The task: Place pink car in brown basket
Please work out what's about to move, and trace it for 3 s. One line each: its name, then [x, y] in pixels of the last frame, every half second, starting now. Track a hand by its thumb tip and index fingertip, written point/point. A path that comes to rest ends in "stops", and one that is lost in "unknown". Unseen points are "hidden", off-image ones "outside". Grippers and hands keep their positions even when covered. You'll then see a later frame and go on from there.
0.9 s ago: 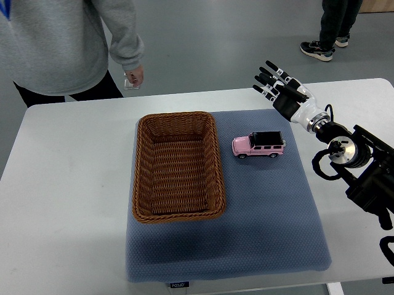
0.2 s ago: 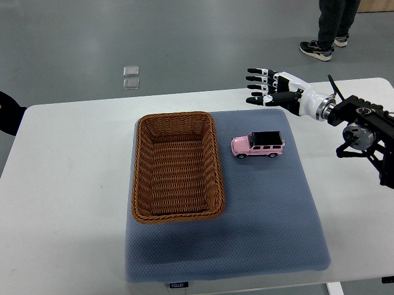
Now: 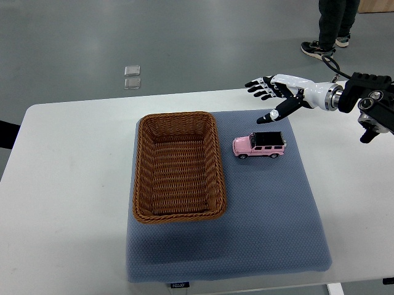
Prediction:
pink toy car: [259, 145] [259, 145] [260, 146] [240, 119] [199, 123] [170, 156] [173, 162]
five-fingered robot hand: [258, 122]/[246, 85] [263, 149]/[241, 116] [266, 156]/[249, 135] [251, 130]/[228, 106] [211, 131]/[188, 109] [179, 163]/[156, 140] [180, 167]/[153, 138]

